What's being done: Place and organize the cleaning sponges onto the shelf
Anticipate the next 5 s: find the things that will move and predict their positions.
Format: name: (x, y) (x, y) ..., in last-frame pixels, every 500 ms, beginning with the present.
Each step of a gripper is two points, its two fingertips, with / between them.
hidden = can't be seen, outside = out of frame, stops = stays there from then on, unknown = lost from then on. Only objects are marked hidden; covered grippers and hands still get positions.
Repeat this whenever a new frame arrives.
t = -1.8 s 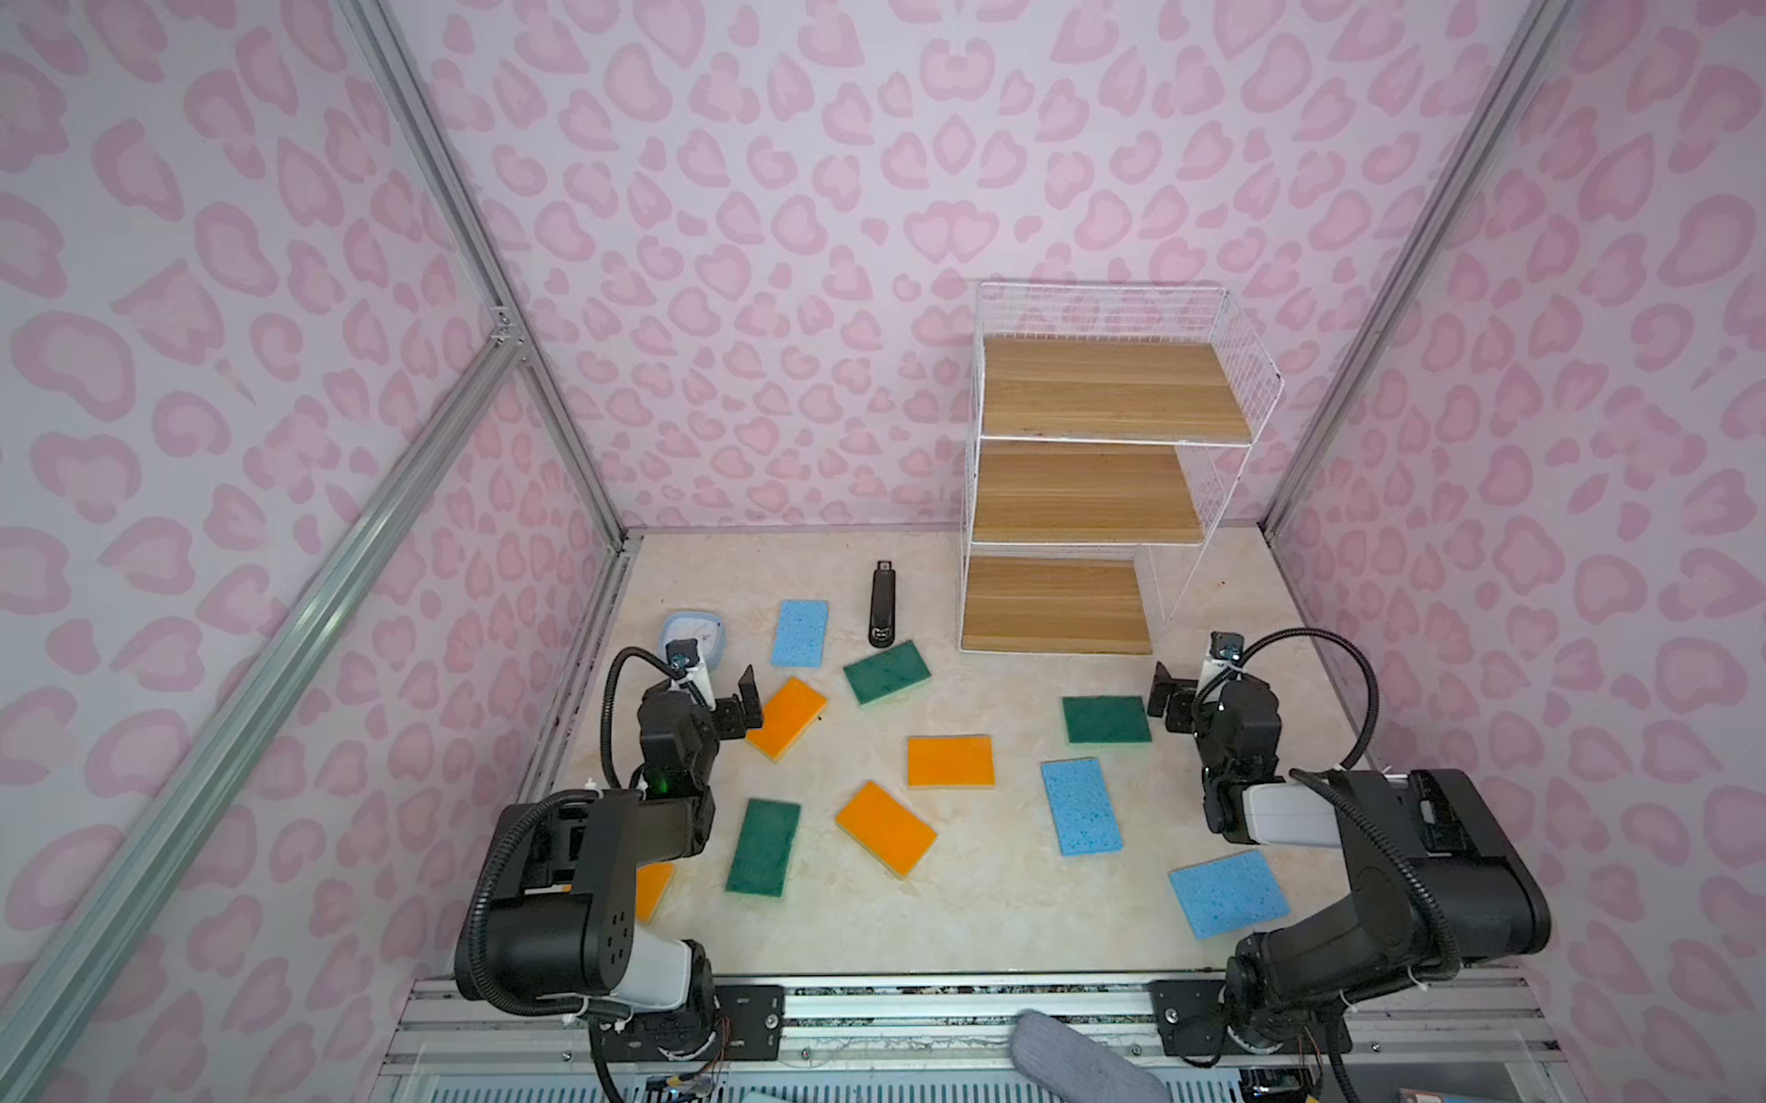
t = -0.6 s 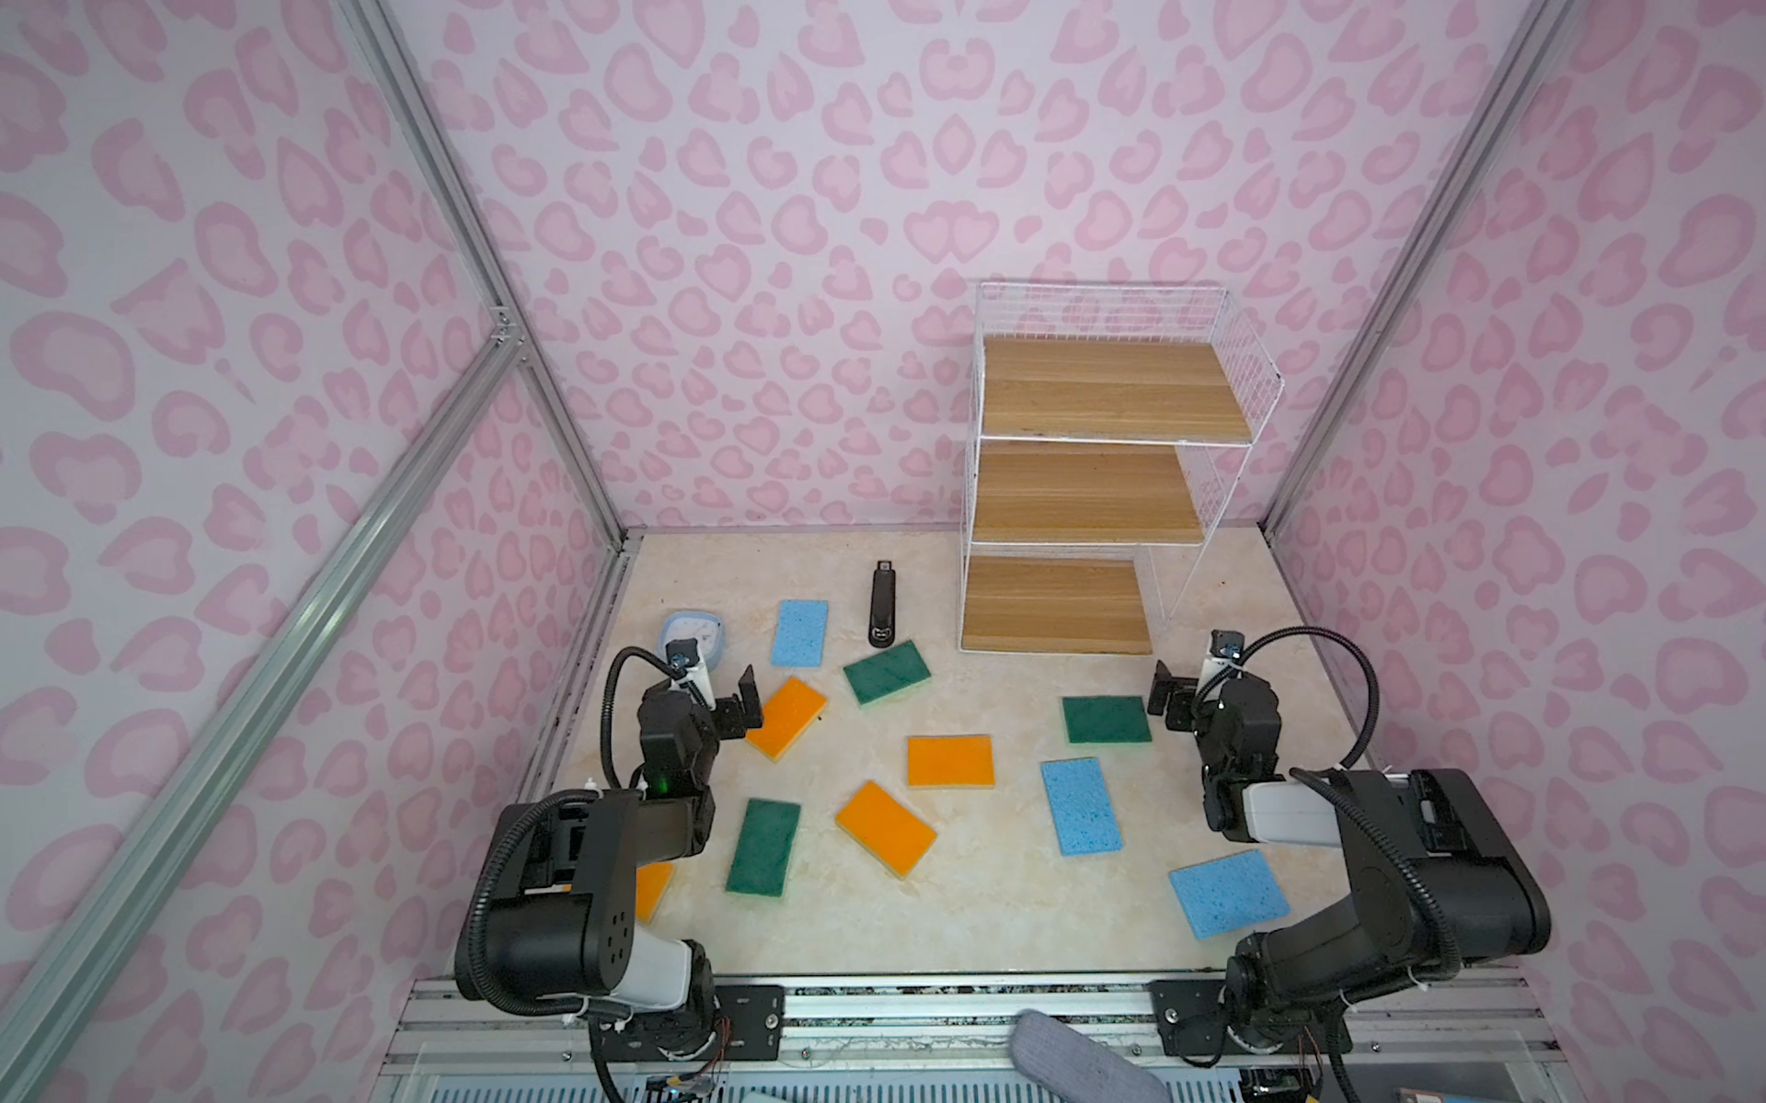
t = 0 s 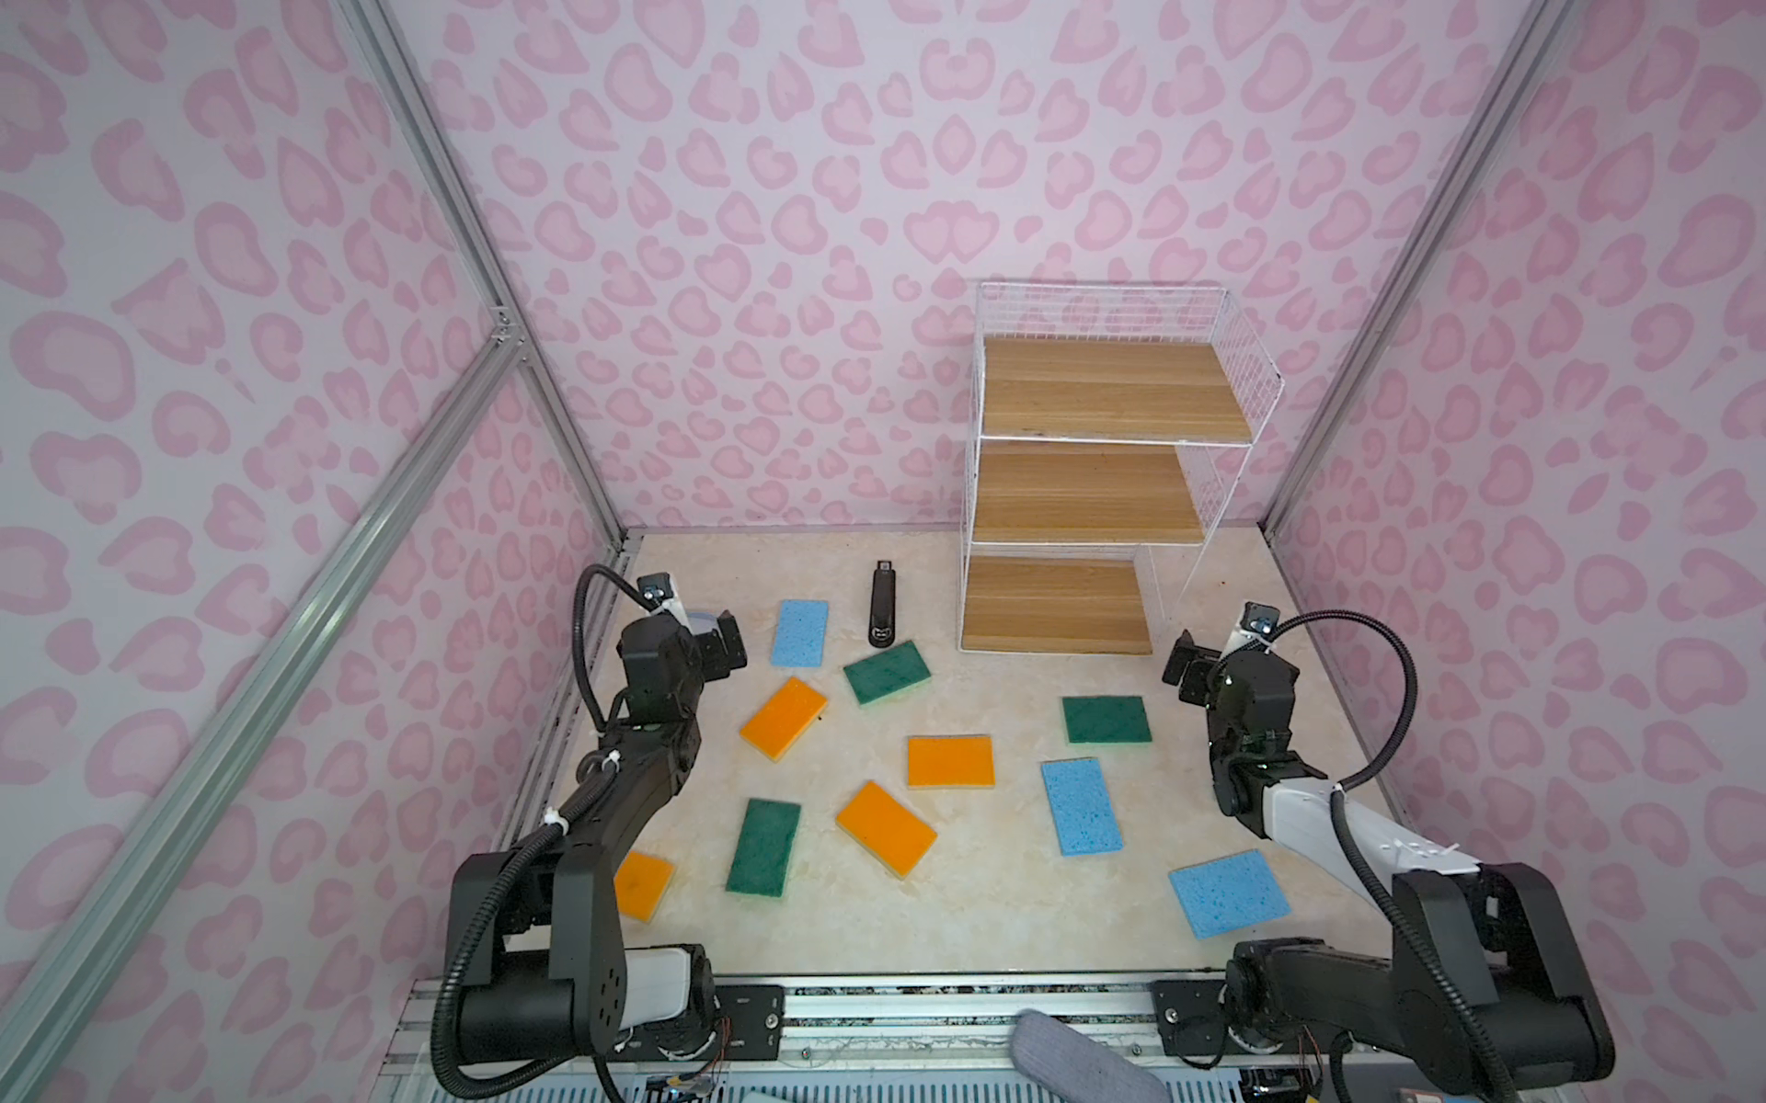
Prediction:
green sponge: (764, 847) (764, 847) (764, 847) (764, 847) (786, 837) (810, 808) (833, 736) (862, 619) (888, 543) (888, 516) (891, 513)
robot's left gripper: (657, 630)/(728, 617) (725, 634)/(774, 624) (739, 747)/(774, 735) (734, 817)/(768, 803) (759, 809)/(795, 795) (798, 794)/(799, 793) (814, 710)/(817, 708) (848, 544)/(850, 543) (859, 513)/(861, 511) (859, 487)/(861, 485) (864, 483)/(865, 481)
robot's right gripper: (1185, 634)/(1258, 651) (1145, 620)/(1214, 638) (1039, 679)/(1097, 678) (1005, 698)/(1052, 698) (987, 712)/(1036, 704) (984, 695)/(1037, 686) (983, 681)/(1034, 675) (957, 653)/(994, 664) (927, 600)/(949, 619) (922, 543)/(935, 566) (913, 539)/(918, 552)

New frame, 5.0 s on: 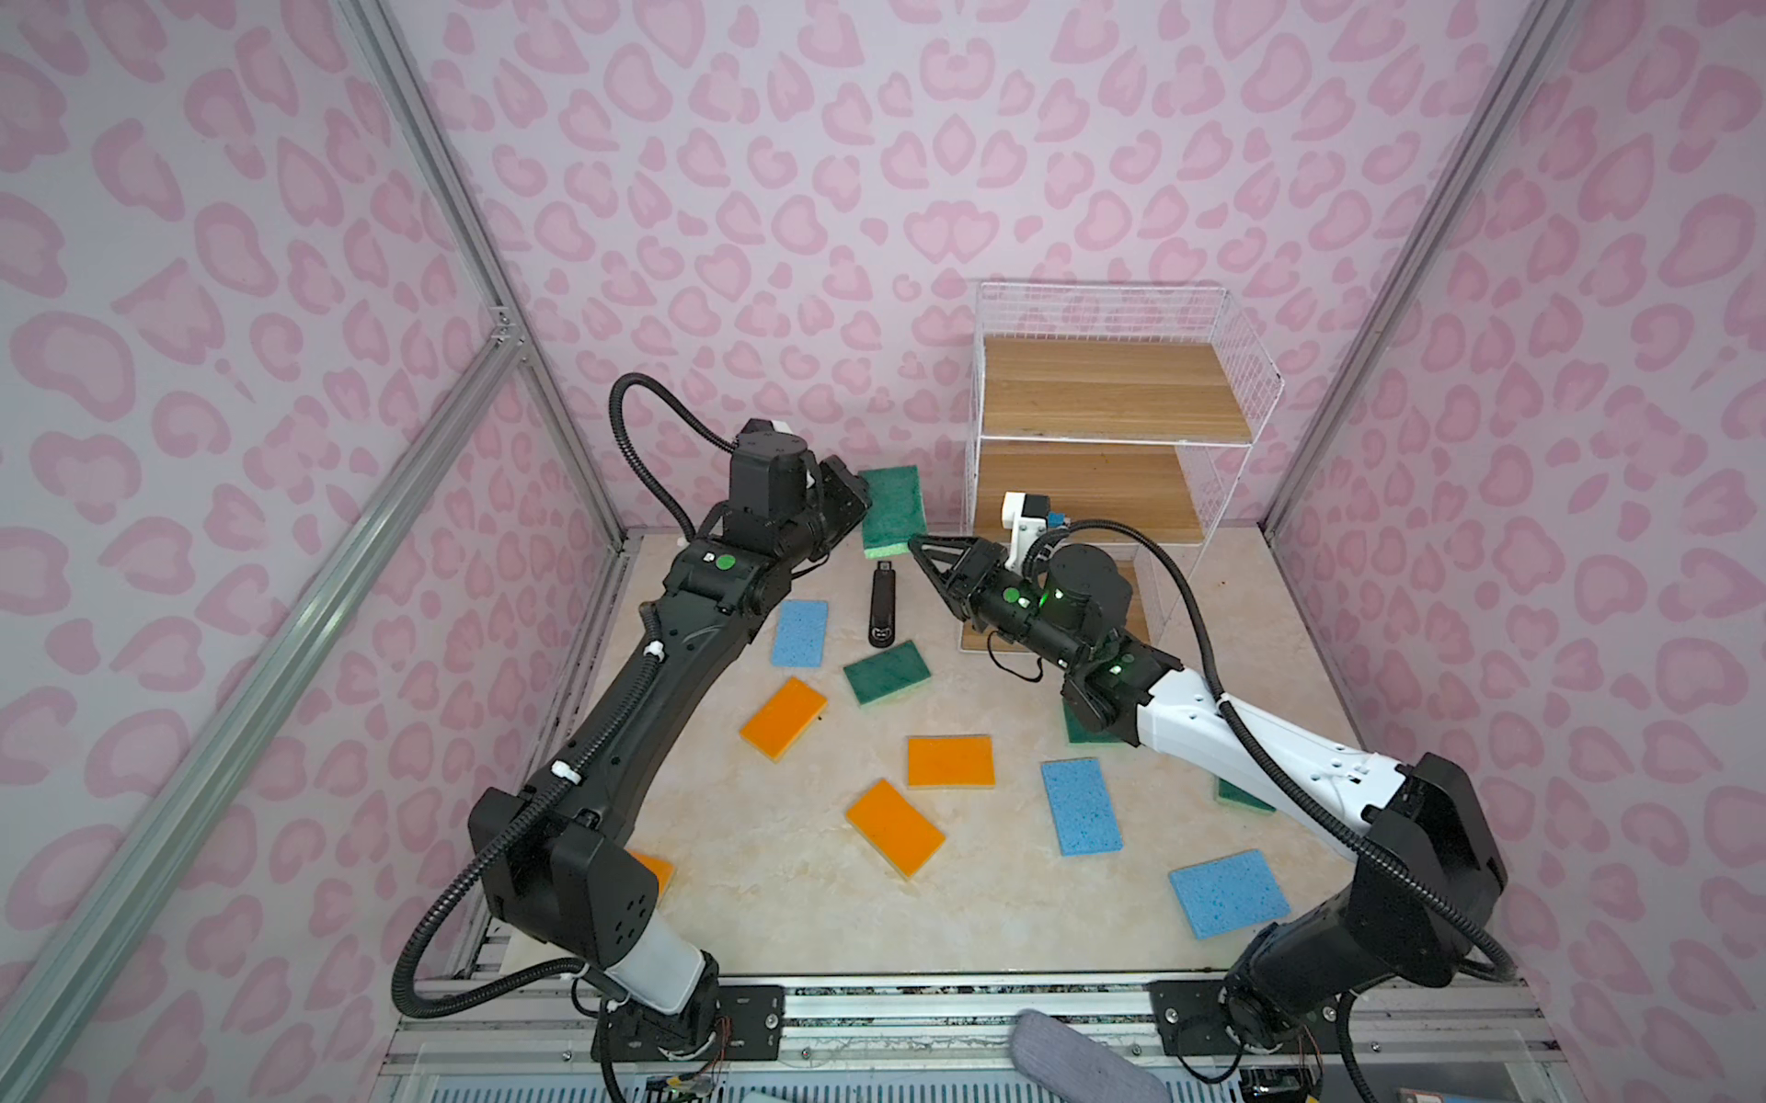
green sponge: (891, 513) (894, 513) (894, 518) (904, 520) (935, 510) (1029, 416) (1029, 383) stops
robot's left gripper: (864, 483)/(865, 481) (866, 483)/(868, 481) (869, 491)/(871, 489) (866, 499)/(882, 484) (795, 538)/(851, 500) (801, 607)/(860, 581) (807, 629)/(867, 606) (810, 630)/(870, 609) (812, 632)/(872, 611) (814, 634)/(874, 614) (827, 636)/(868, 623)
robot's right gripper: (913, 539)/(918, 552) (923, 530)/(932, 550) (922, 530)/(928, 544) (924, 535)/(925, 537) (966, 528)/(967, 530) (1053, 435)/(1055, 437) (1053, 396)/(1056, 398) (1042, 387)/(1045, 391) (1026, 381)/(1044, 402) (1047, 365)/(1079, 391) (1068, 424)/(1102, 442)

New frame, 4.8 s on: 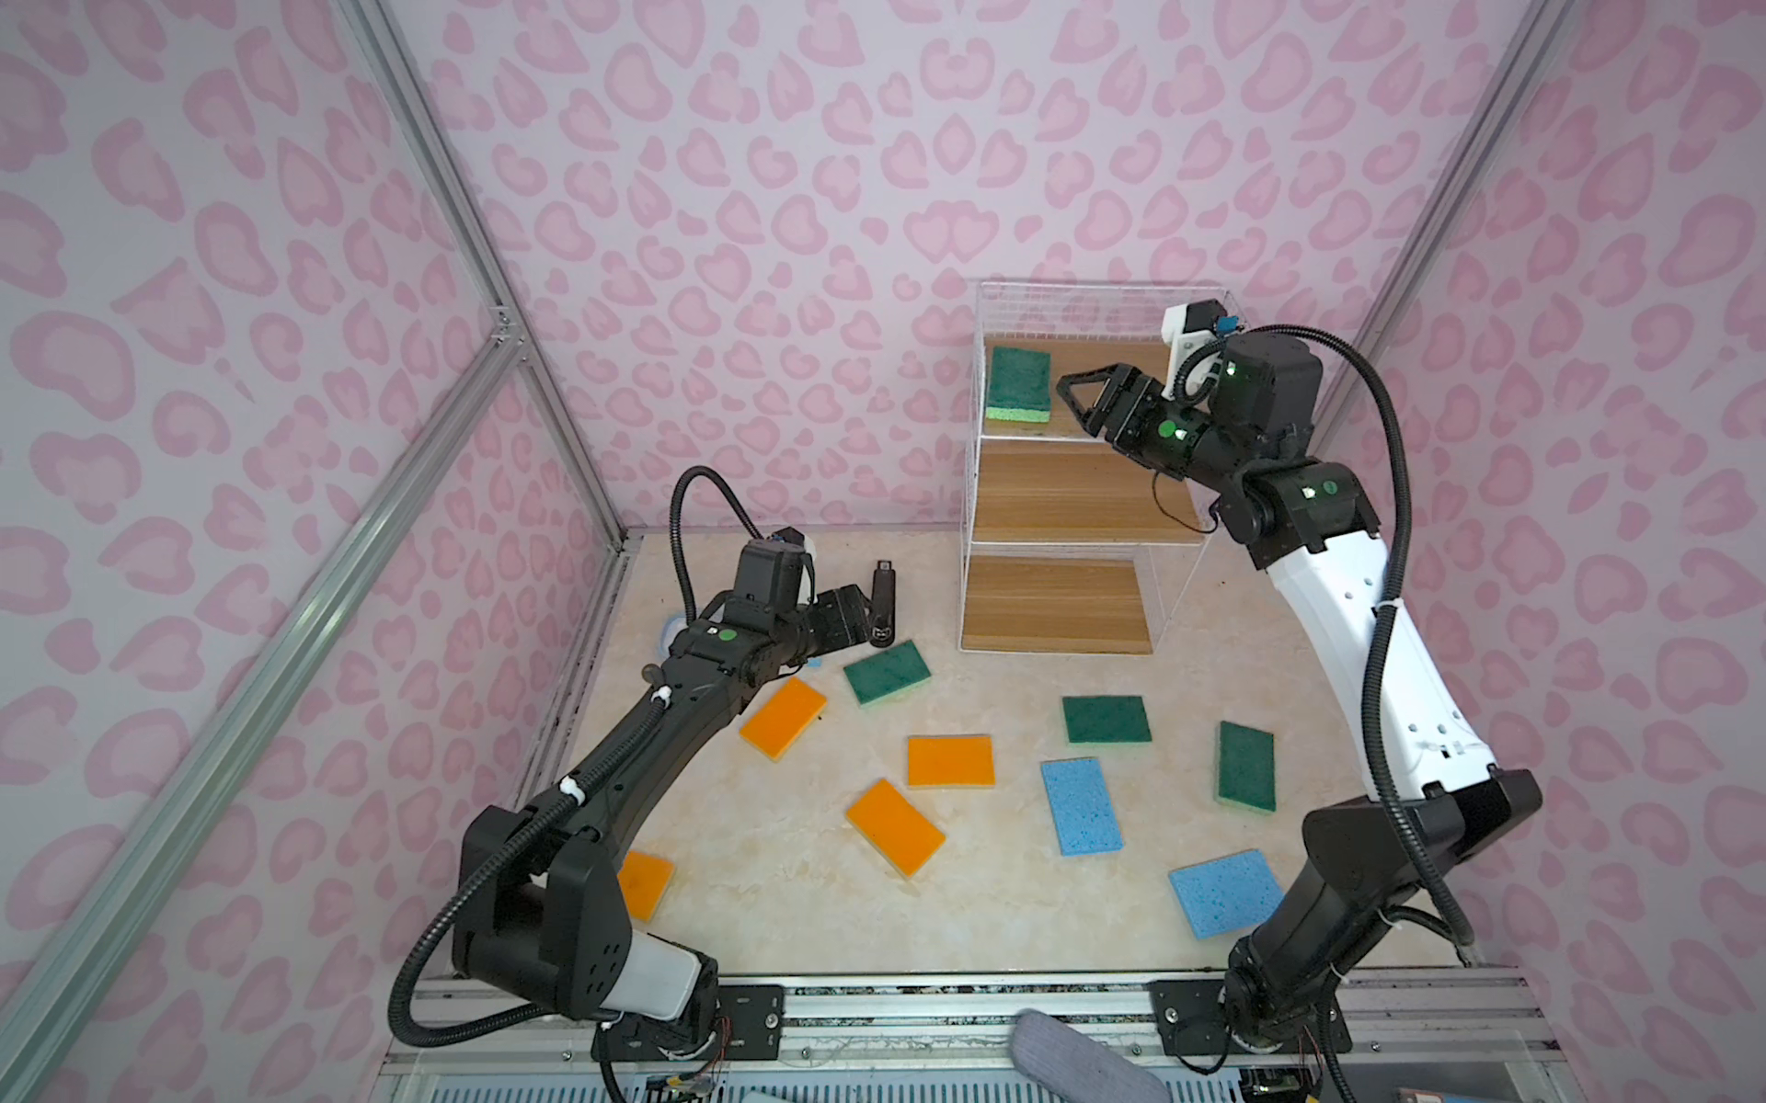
green sponge: (886, 670) (886, 670) (886, 670) (887, 671) (901, 670) (934, 653) (950, 639) (955, 633) (959, 626) (1005, 584) (1080, 518)
robot's left gripper: (824, 624)/(874, 609) (830, 664)/(866, 649) (845, 677)/(874, 662) (853, 677)/(872, 667) (865, 662)/(867, 661) (903, 631)/(905, 631) (921, 612)/(923, 612) (928, 603)/(930, 603) (930, 598)/(932, 598) (877, 584)/(932, 583) (822, 597)/(888, 590)
robot's right gripper: (1059, 383)/(1093, 405) (1071, 514)/(1103, 527) (1066, 585)/(1093, 599) (1060, 579)/(1086, 594) (1057, 592)/(1082, 608) (1043, 624)/(1064, 638) (1003, 628)/(1020, 638) (996, 616)/(1008, 624) (997, 617)/(998, 617) (1024, 589)/(1025, 589) (1119, 530)/(1119, 530)

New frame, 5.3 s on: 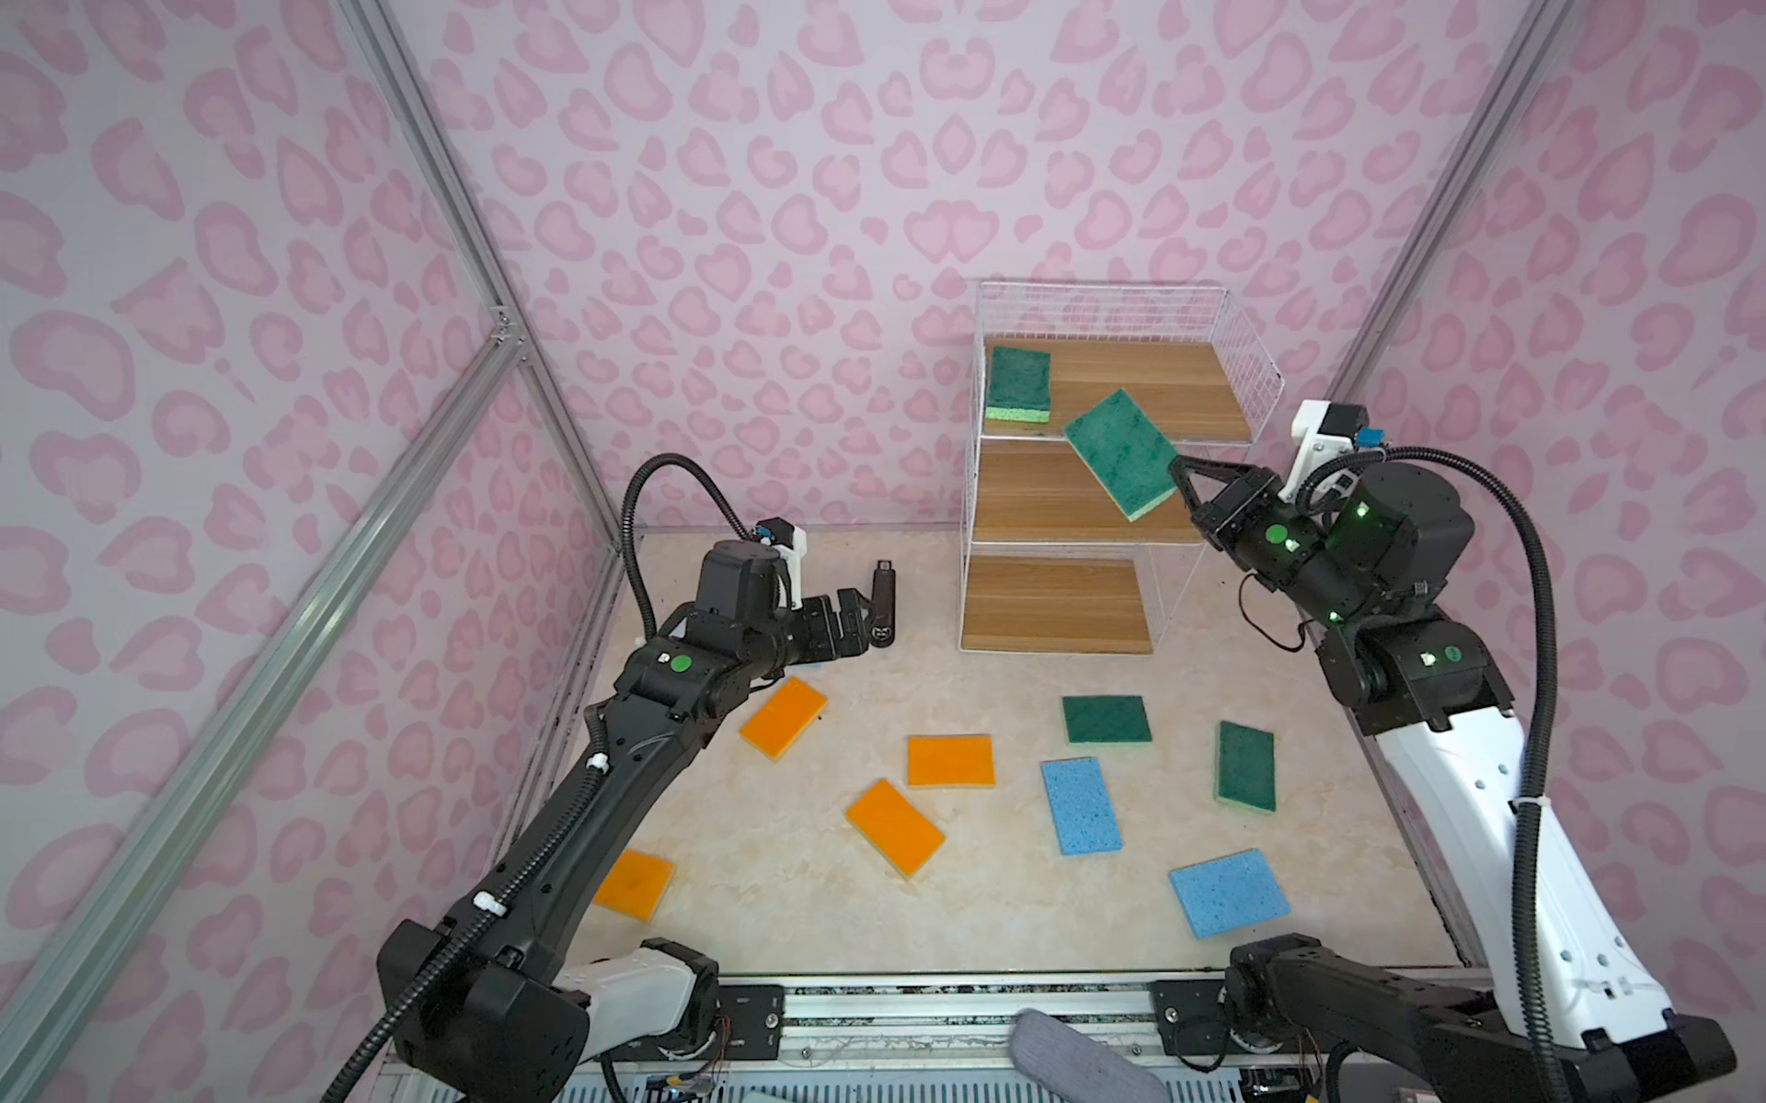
green sponge: (1126, 455) (1129, 367) (1107, 358) (1090, 365) (1080, 371) (1077, 375) (1082, 377) (1082, 383) stops
robot's left gripper: (808, 617)/(876, 609) (809, 632)/(878, 625) (815, 641)/(882, 635) (815, 646)/(882, 641) (814, 648)/(881, 644) (813, 652)/(880, 648) (813, 652)/(880, 648) (815, 652)/(881, 649) (815, 652)/(882, 649) (819, 654)/(885, 651) (867, 667)/(929, 672)
robot's right gripper: (1175, 464)/(1176, 466) (1175, 376)/(1177, 378) (1148, 364)/(1149, 365) (1130, 373)/(1132, 375) (1103, 379)/(1105, 381) (1105, 379)/(1106, 381) (1127, 374)/(1128, 375) (1109, 386)/(1111, 389) (1099, 403)/(1109, 419) (1094, 386)/(1122, 425) (1155, 427)/(1185, 462)

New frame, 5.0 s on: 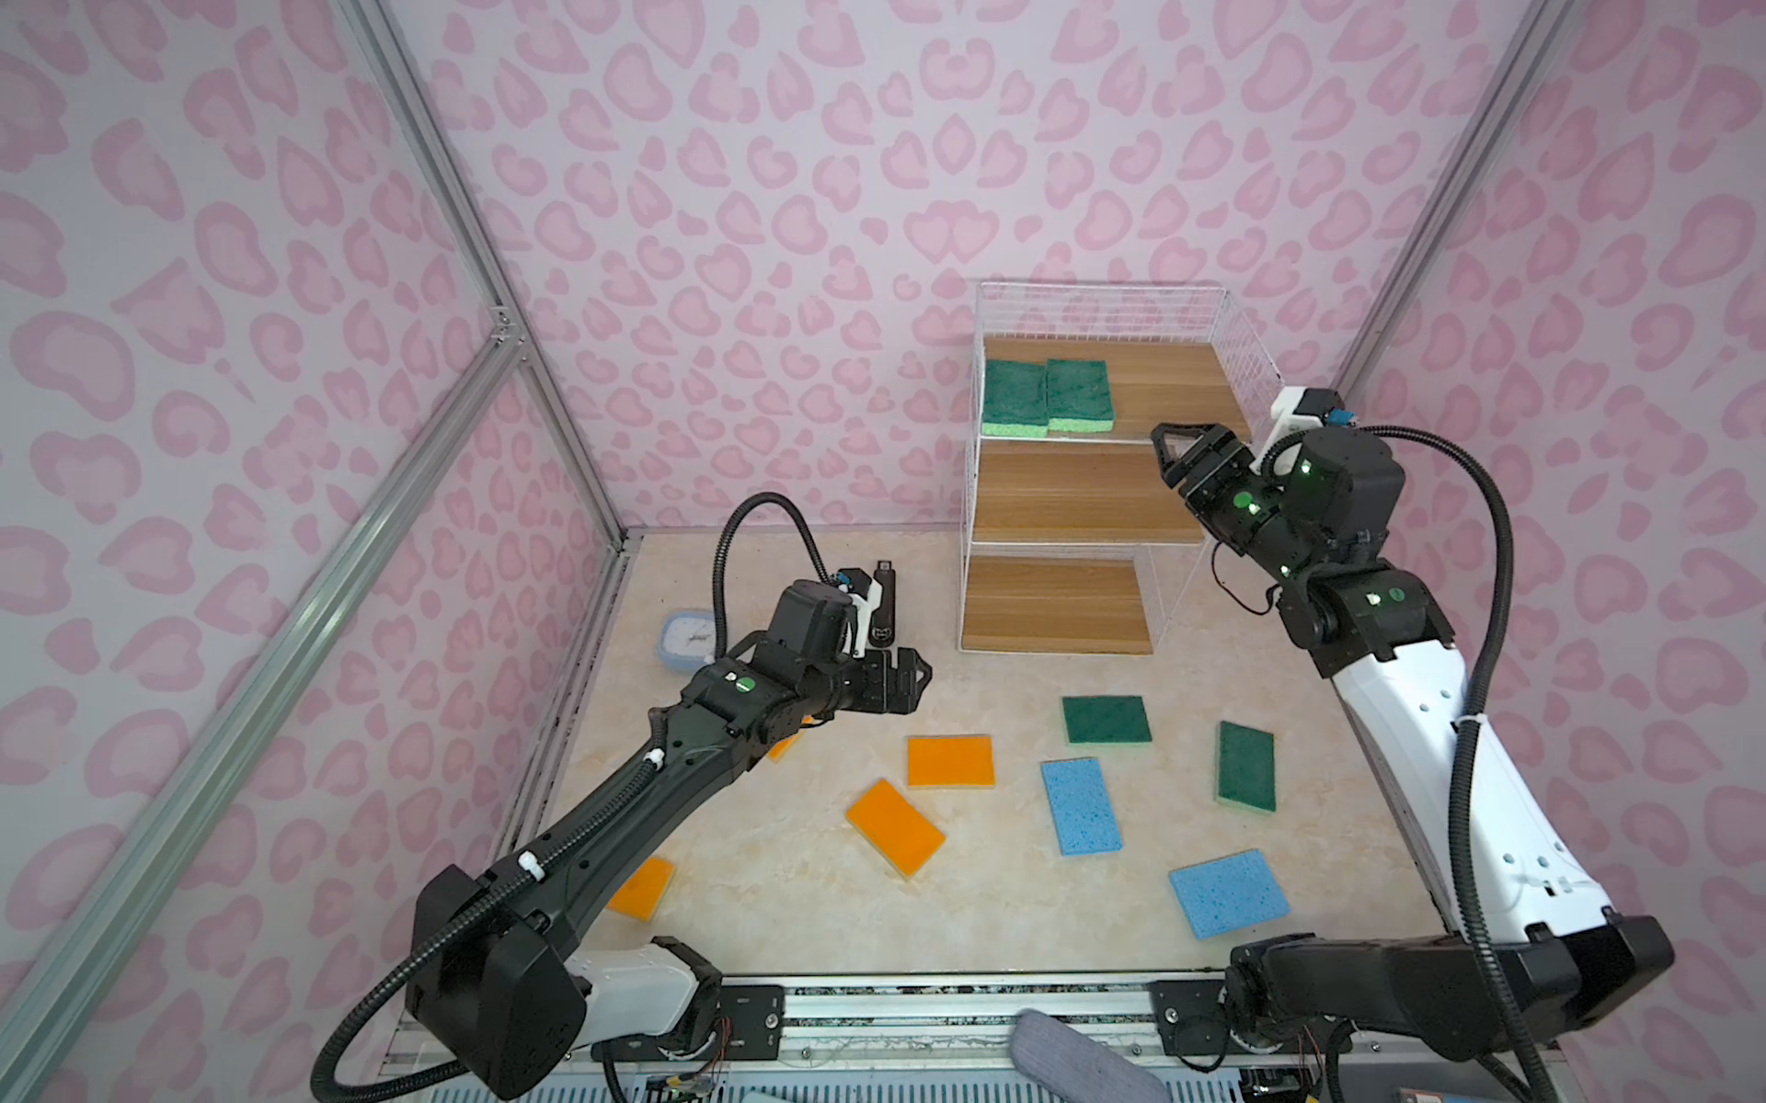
green sponge: (1107, 720) (1107, 720) (1107, 720) (1107, 720) (1107, 720) (1097, 723) (1047, 739) (1018, 733) (1022, 715) (1018, 706) (1013, 700)
blue sponge: (1082, 805) (1082, 805) (1082, 805) (1082, 805) (1082, 805) (1079, 810) (1063, 836) stops
robot's left gripper: (867, 667)/(929, 672) (963, 691)/(1015, 696) (1029, 712)/(1069, 713) (1045, 714)/(1079, 712) (1055, 714)/(1081, 712) (1066, 717)/(1068, 717) (1022, 706)/(1024, 706) (972, 708)/(973, 709) (989, 682)/(990, 682) (981, 670)/(983, 670) (977, 661)/(979, 662)
robot's right gripper: (1155, 427)/(1185, 462) (1174, 579)/(1201, 606) (1164, 689)/(1191, 719) (1152, 698)/(1180, 727) (1152, 698)/(1180, 726) (1159, 703)/(1190, 733) (1134, 694)/(1157, 710) (1087, 688)/(1100, 696) (1077, 670)/(1091, 672) (1063, 688)/(1073, 689) (1063, 691)/(1067, 691)

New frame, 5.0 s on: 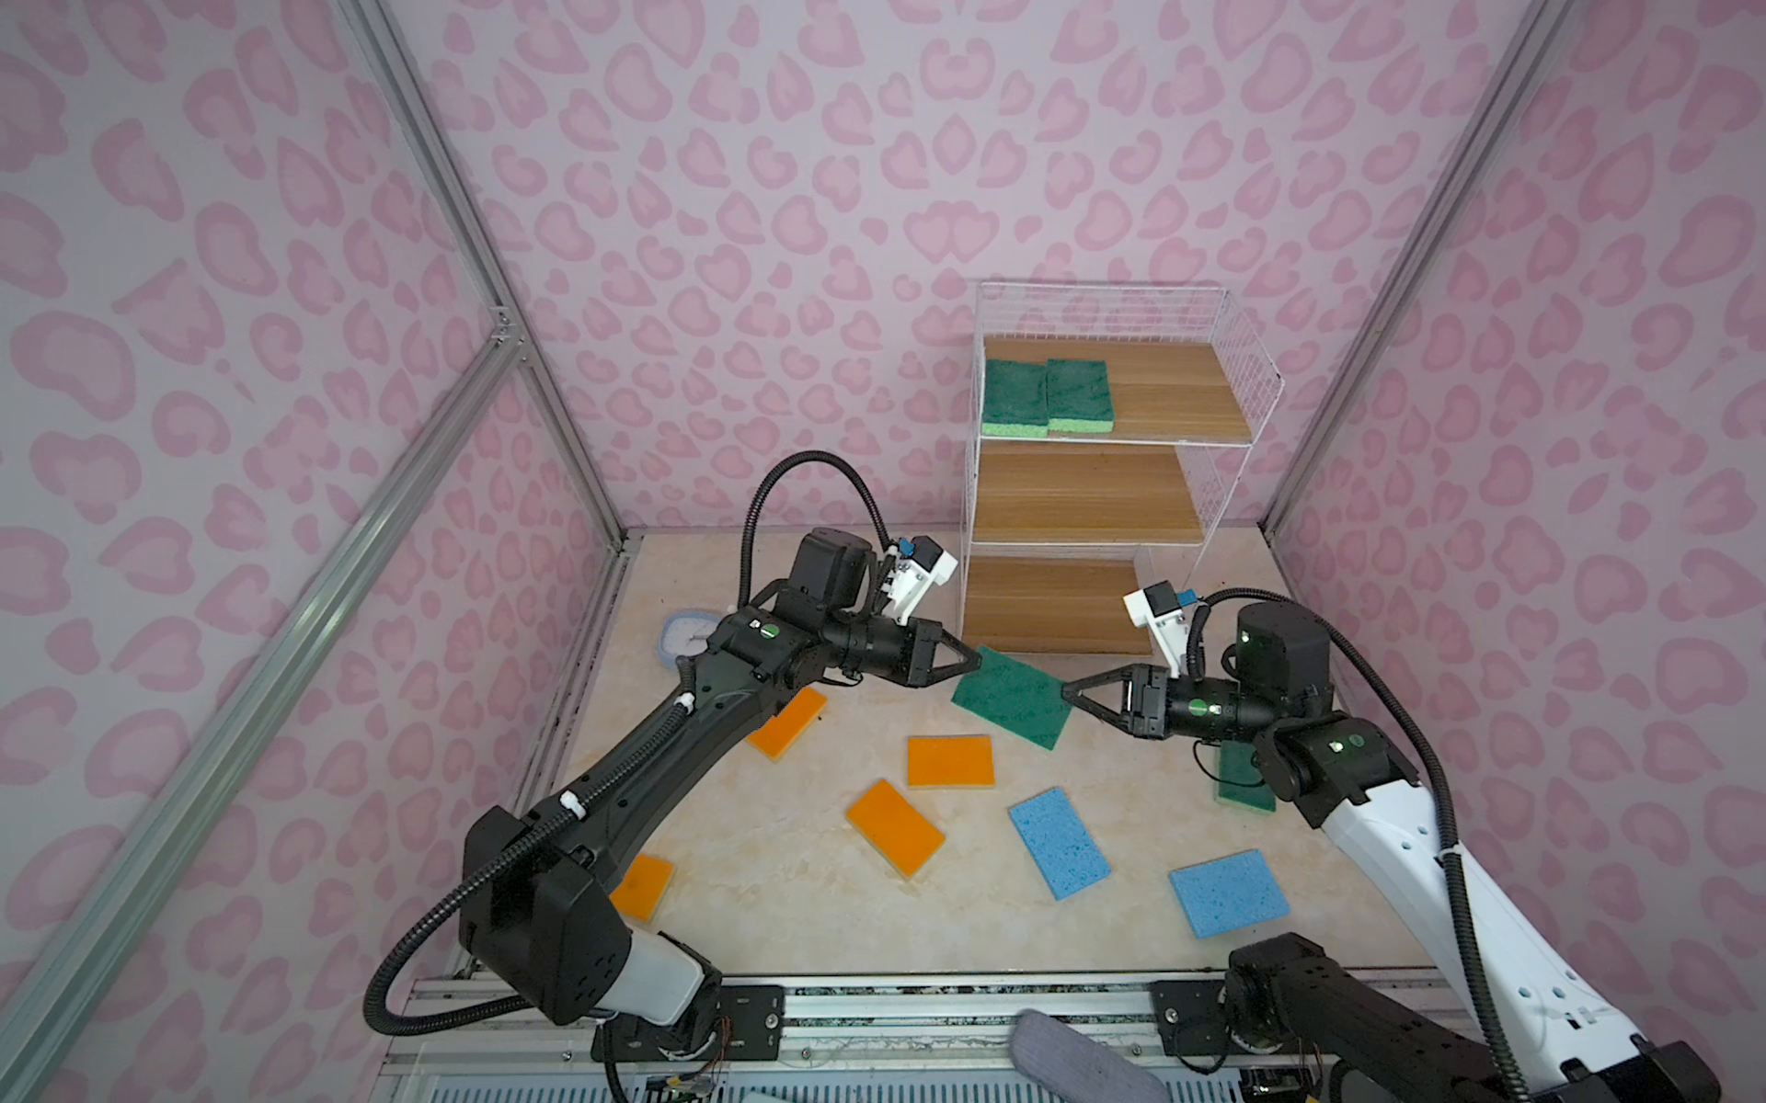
green sponge: (1013, 700) (1024, 678) (1117, 548) (1191, 431) (1186, 391) (1171, 376) (1151, 379) (1135, 381) stops
robot's left gripper: (977, 661)/(979, 662) (943, 655)/(986, 665) (858, 670)/(920, 678) (843, 703)/(907, 708) (845, 718)/(910, 725) (841, 718)/(906, 724) (841, 716)/(906, 725) (841, 711)/(906, 721) (843, 703)/(909, 713) (847, 710)/(913, 720) (903, 730)/(968, 745)
robot's right gripper: (1063, 691)/(1067, 691) (1071, 675)/(1072, 675) (1163, 569)/(1164, 570) (1253, 445)/(1254, 446) (1231, 389)/(1232, 390) (1195, 383)/(1195, 384) (1184, 391)/(1185, 392) (1158, 392)/(1163, 397) (1153, 384)/(1191, 419) (1171, 417)/(1217, 447) (1158, 616)/(1210, 639)

